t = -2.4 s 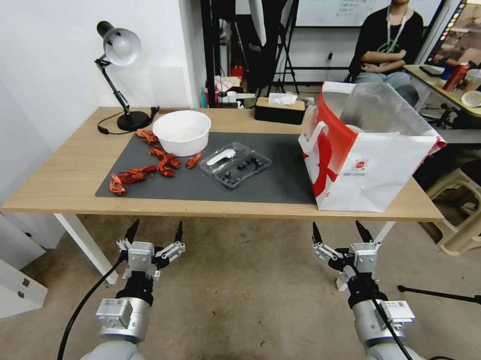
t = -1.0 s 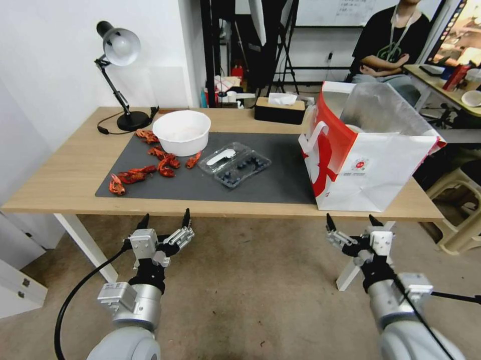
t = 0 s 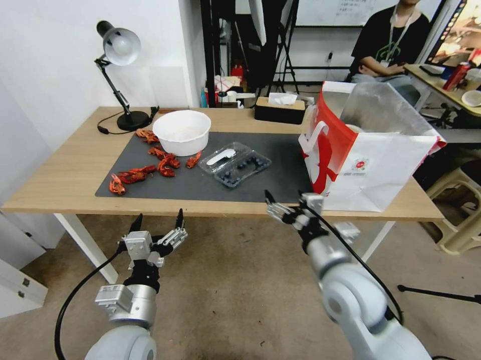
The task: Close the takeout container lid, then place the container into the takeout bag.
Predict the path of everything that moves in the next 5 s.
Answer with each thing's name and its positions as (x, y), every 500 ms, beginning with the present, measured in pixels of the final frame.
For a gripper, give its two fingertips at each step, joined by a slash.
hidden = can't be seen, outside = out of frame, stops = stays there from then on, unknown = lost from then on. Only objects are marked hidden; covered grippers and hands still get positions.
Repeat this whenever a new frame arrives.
robot's right gripper: (295, 189)/(263, 189) (269, 179)/(238, 177) (265, 176)/(235, 176) (260, 178)/(231, 178) (266, 182)/(236, 182) (278, 183)/(248, 182) (288, 181)/(258, 179) (295, 179)/(265, 176) (283, 161)/(252, 158) (309, 159)/(270, 167) (352, 199)/(306, 204)

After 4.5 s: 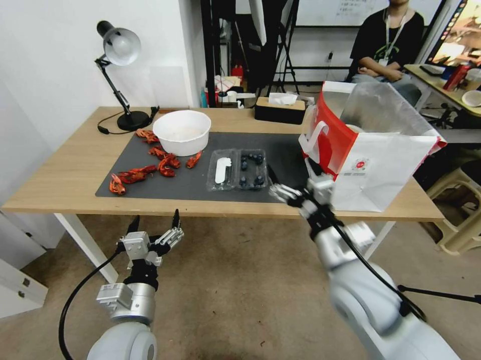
clear plastic takeout container: (237, 169) (237, 169) (237, 169) (237, 169) (237, 169) (237, 169) (237, 167) (237, 166) (239, 164) (248, 163) (251, 164)
robot's left gripper: (141, 217)/(178, 211) (140, 216)/(177, 210) (140, 214)/(178, 209) (175, 199)/(205, 193) (221, 200)/(234, 178) (235, 194)/(245, 168) (231, 193)/(240, 168) (222, 186)/(234, 163) (224, 171)/(243, 154) (237, 163)/(255, 146) (252, 168)/(266, 146)
robot's right gripper: (309, 159)/(270, 167) (352, 199)/(306, 204) (347, 213)/(303, 214) (346, 214)/(303, 215) (353, 216)/(309, 215) (359, 214)/(315, 212) stops

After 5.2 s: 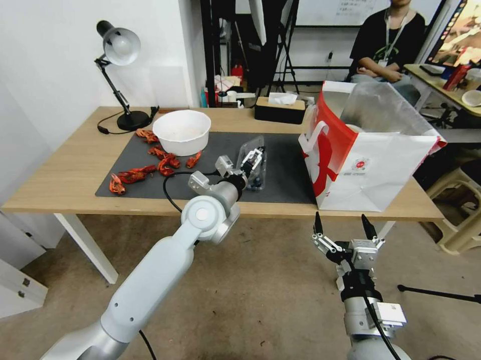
robot's left gripper: (253, 172)/(266, 148) (252, 178)/(264, 160) (255, 175)/(259, 170) (256, 178)/(256, 178) (256, 179)/(257, 179) (258, 177)/(258, 177) (256, 177)/(257, 177) stops
robot's right gripper: (362, 215)/(317, 213) (360, 215)/(316, 213) (360, 214)/(316, 211) (359, 211)/(316, 209) (348, 200)/(310, 195) (317, 202)/(287, 194) (299, 183)/(274, 172) (281, 176)/(259, 163) (270, 173)/(252, 160) (262, 173)/(252, 167) (257, 172)/(257, 172)

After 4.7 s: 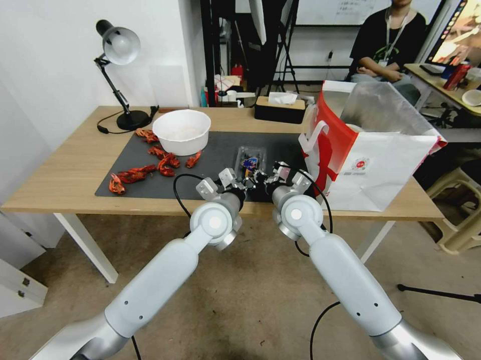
clear plastic takeout container: (250, 168) (251, 169) (251, 169) (251, 169) (251, 168) (250, 167) (272, 110) (360, 68) hidden hidden hidden
robot's left gripper: (255, 178)/(255, 178) (250, 174)/(250, 174) (218, 162)/(225, 161) (173, 168)/(199, 171) (138, 192)/(174, 193) (133, 212)/(169, 212) stops
robot's right gripper: (259, 172)/(254, 169) (258, 172)/(257, 172) (258, 173)/(258, 173) (258, 172)/(258, 172) (258, 171)/(258, 171) (258, 170)/(258, 169) (273, 116)/(273, 116) (385, 54)/(385, 54) (396, 97)/(393, 94) (410, 80)/(392, 65) (354, 78)/(327, 75)

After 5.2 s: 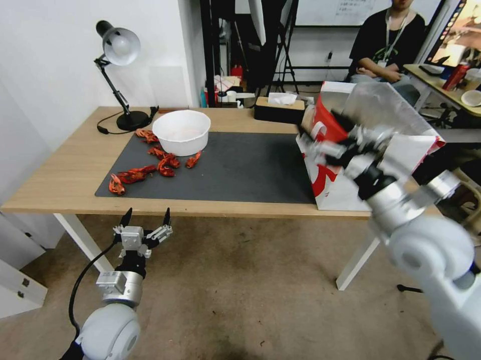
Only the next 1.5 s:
robot's right gripper: (332, 113)/(297, 124) (346, 176)/(306, 184) (337, 208)/(298, 211) (335, 214)/(296, 217)

